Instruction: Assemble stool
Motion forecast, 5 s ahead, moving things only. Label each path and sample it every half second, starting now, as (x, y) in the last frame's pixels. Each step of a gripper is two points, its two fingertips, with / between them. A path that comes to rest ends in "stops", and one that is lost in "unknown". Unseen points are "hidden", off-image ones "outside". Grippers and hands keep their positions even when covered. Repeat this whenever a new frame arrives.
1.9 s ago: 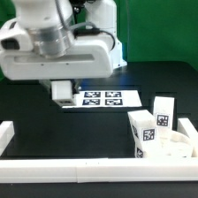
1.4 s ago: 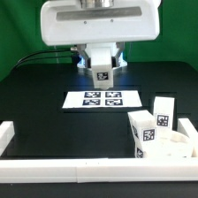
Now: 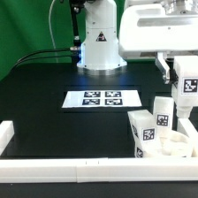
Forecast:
white tagged stool leg: (186, 85) (185, 100) (184, 114) (186, 122) (185, 125) (185, 126) (184, 126) (183, 127) stops
gripper: (176, 81)/(196, 80) (173, 91)/(194, 91) (173, 109)/(193, 109) (175, 116)/(195, 116) (174, 121)/(194, 121) (173, 121)/(193, 122) (168, 112)/outside (175, 108)/outside (169, 108)/outside (165, 110)/outside (169, 114)/outside

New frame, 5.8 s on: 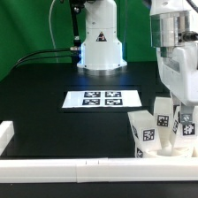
white tagged stool leg: (185, 129) (186, 130) (186, 130) (187, 131) (187, 131) (187, 131) (187, 131) (187, 131) (186, 131) (185, 132) (181, 131)
gripper: (180, 115)/(186, 121) (184, 115)/(182, 121) (182, 105)/(192, 115) (175, 104)/outside (171, 104)/outside (189, 106)/outside (190, 117)/outside (184, 128)/outside (184, 124)/outside (177, 122)/outside (175, 121)/(191, 127)

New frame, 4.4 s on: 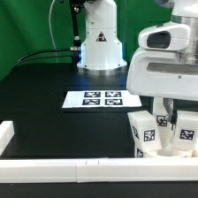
white tagged stool leg: (186, 132) (181, 131) (179, 131) (179, 131) (177, 130) (178, 130) (178, 129) (178, 129) (179, 129) (179, 130) (184, 128)
white tagged stool leg: (145, 132) (146, 132) (146, 132) (145, 132) (145, 132) (145, 132) (144, 133) (144, 133) (142, 132) (140, 132) (147, 132)
white tagged stool leg: (162, 120) (162, 120) (163, 120) (163, 120) (162, 119) (160, 119) stops
round white stool seat: (164, 149) (164, 149) (164, 149) (164, 149) (163, 149) (162, 150) (161, 150) (161, 150) (160, 149) (159, 149) (164, 149)
gripper: (177, 122)/outside (175, 121)/(193, 128) (175, 120)/(187, 127) (180, 120)/(179, 125) (178, 110)/(191, 121) (171, 104)/outside (166, 105)/outside (158, 111)/(196, 110) (162, 121)/(196, 119) (170, 120)/(190, 121) (182, 117)/(196, 122)

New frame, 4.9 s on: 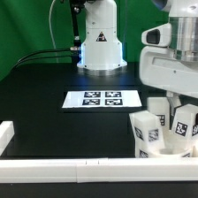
gripper: (182, 117)/(196, 122) (184, 117)/(194, 123) (190, 116)/(185, 122) (193, 118)/(187, 125) (193, 119)/(188, 126) (194, 96)/(191, 107) (193, 97)/outside (186, 100)/outside (178, 101)/outside (174, 103)/outside (189, 107)/outside

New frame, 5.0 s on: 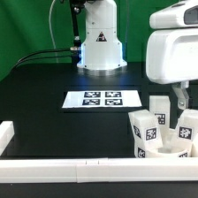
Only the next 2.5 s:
white tagged stool leg: (185, 130) (185, 130) (184, 131) (179, 135) (175, 137) (161, 137)
white tagged stool leg: (146, 131) (146, 131) (146, 127) (141, 122) (142, 121) (148, 118)
white tagged stool leg: (160, 118) (160, 118) (164, 116) (175, 117) (179, 119) (184, 125)
round white stool seat: (163, 148) (163, 148) (162, 146) (161, 144) (162, 145) (163, 147)
gripper: (189, 107)/outside (178, 122)/outside (183, 124)/(195, 119) (175, 124)/(192, 122) (163, 128)/(184, 129) (152, 126)/(173, 130)

